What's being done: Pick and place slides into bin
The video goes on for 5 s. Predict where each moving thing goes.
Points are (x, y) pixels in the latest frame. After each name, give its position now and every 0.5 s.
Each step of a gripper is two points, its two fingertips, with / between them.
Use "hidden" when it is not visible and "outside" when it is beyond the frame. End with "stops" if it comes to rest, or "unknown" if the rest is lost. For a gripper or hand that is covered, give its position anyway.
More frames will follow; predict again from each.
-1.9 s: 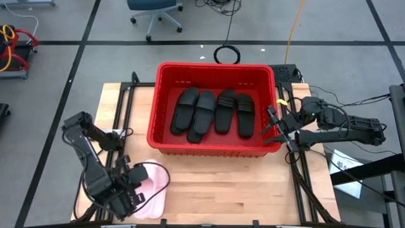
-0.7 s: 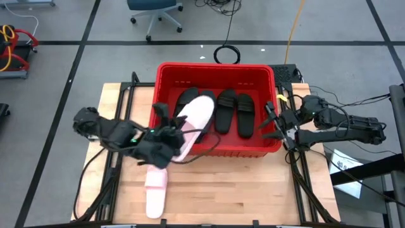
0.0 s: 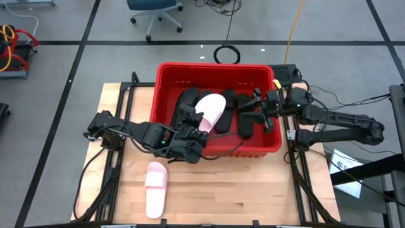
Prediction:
pink slide sandal: (202, 124) (204, 126) (205, 127) (205, 126) (205, 125) (205, 122) (204, 117) (203, 117) (204, 117) (216, 98) (228, 98)
robot's left gripper: (202, 113)/(202, 113) (205, 117)/(205, 117) (205, 116)/(205, 116) (205, 115)/(205, 115) (206, 118)/(206, 118) (208, 113)/(208, 113) (210, 110)/(210, 110) (210, 109)/(210, 109) (212, 111)/(212, 112) (212, 109)/(211, 115) (207, 101)/(209, 107)
robot's right gripper: (242, 113)/(240, 108) (238, 116)/(235, 111) (243, 111)/(239, 106) (229, 115)/(226, 110) (225, 112)/(223, 107) (225, 112)/(223, 108) (221, 117)/(219, 113) (221, 116)/(220, 115) (220, 116)/(220, 116) (228, 101)/(228, 101) (243, 92)/(243, 92)

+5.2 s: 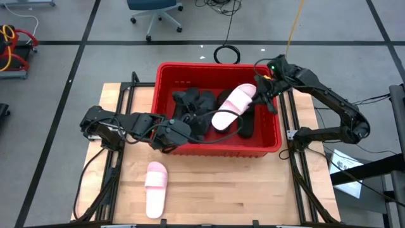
pink slide sandal: (234, 106) (233, 109) (232, 113) (229, 113) (228, 112) stops
robot's left gripper: (205, 99)/(207, 105) (204, 97)/(207, 104) (204, 96)/(207, 102) (204, 96)/(207, 102) (204, 96)/(207, 102) (204, 96)/(207, 102) (204, 96)/(207, 102) (204, 96)/(207, 102) (204, 96)/(207, 102) (193, 102)/(196, 109) (172, 136)/(174, 143)
robot's right gripper: (247, 103)/(247, 103) (245, 108)/(244, 107) (242, 109)/(242, 109) (239, 106)/(239, 105) (237, 104)/(236, 104) (236, 103)/(234, 100) (236, 103)/(235, 99) (235, 102)/(233, 97) (236, 99)/(234, 92) (241, 103)/(240, 95) (247, 117)/(245, 108)

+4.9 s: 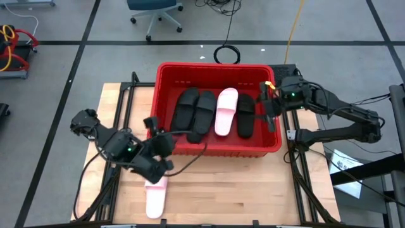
pink slide sandal: (156, 190) (156, 190) (156, 190) (156, 191) (156, 189) (153, 179) (153, 175) (153, 173) (158, 185) (164, 188) (180, 170)
robot's left gripper: (177, 129)/(179, 136) (162, 166)/(163, 173) (156, 182)/(156, 188) (152, 181)/(153, 186) (154, 181)/(154, 187) (148, 168)/(149, 173) (149, 164)/(150, 169) (147, 164)/(147, 167) (151, 171)/(151, 171) (159, 175)/(159, 175) (173, 156)/(173, 156)
robot's right gripper: (246, 115)/(245, 106) (247, 122)/(245, 113) (247, 123)/(245, 114) (247, 122)/(245, 113) (247, 122)/(245, 113) (245, 125)/(243, 116) (242, 121)/(240, 113) (242, 121)/(240, 112) (242, 121)/(240, 112) (241, 120)/(240, 111) (242, 123)/(240, 115)

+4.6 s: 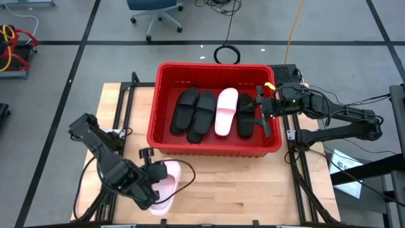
pink slide sandal: (165, 187) (184, 165) (202, 143) (209, 131) (207, 128) (206, 128) (204, 129) (204, 128) (206, 125) (215, 111) (239, 106)
robot's left gripper: (161, 172)/(161, 172) (177, 150)/(177, 150) (200, 124)/(200, 124) (208, 120)/(208, 120) (205, 117)/(205, 117) (206, 118)/(206, 118) (207, 117)/(207, 117) (207, 117)/(207, 117) (207, 116)/(207, 117) (205, 114)/(206, 119) (204, 113)/(206, 119)
robot's right gripper: (241, 120)/(240, 111) (243, 125)/(241, 117) (245, 127)/(241, 119) (236, 125)/(232, 117) (237, 123)/(233, 115) (228, 124)/(225, 116) (227, 128)/(222, 120) (222, 127)/(219, 122) (220, 125)/(220, 125) (232, 113)/(232, 113) (252, 109)/(252, 109)

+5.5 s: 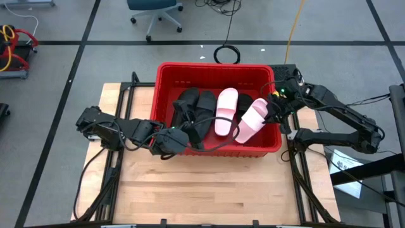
pink slide sandal: (251, 121) (247, 121) (248, 117) stops
robot's left gripper: (206, 109)/(208, 115) (206, 108)/(208, 114) (206, 108)/(208, 114) (206, 108)/(208, 114) (208, 110)/(210, 116) (207, 110)/(210, 116) (208, 110)/(209, 116) (203, 108)/(203, 108) (175, 110)/(175, 111) (167, 123)/(167, 123) (154, 126)/(154, 126)
robot's right gripper: (262, 123)/(262, 123) (257, 119)/(257, 119) (257, 110)/(257, 110) (256, 111)/(256, 111) (256, 111)/(256, 110) (256, 111)/(255, 107) (256, 108)/(255, 102) (258, 99)/(258, 99) (270, 119)/(270, 119) (278, 132)/(278, 132) (283, 136)/(283, 136)

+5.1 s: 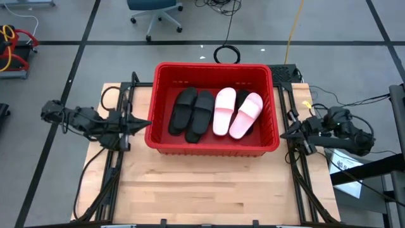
robot's left gripper: (152, 124)/(152, 124) (140, 129)/(140, 129) (139, 140)/(139, 140) (136, 146)/(136, 146) (135, 152)/(135, 152) (126, 163)/(126, 163) (122, 174)/(121, 174) (119, 184)/(118, 185) (116, 186)/(115, 186) (116, 186)/(115, 186) (120, 184)/(119, 185)
robot's right gripper: (281, 137)/(281, 137) (281, 140)/(281, 140) (288, 152)/(288, 152) (290, 168)/(290, 168) (304, 176)/(304, 176) (307, 180)/(307, 180) (312, 182)/(312, 182) (317, 184)/(317, 184) (316, 184)/(316, 184) (312, 185)/(312, 185) (310, 185)/(310, 185)

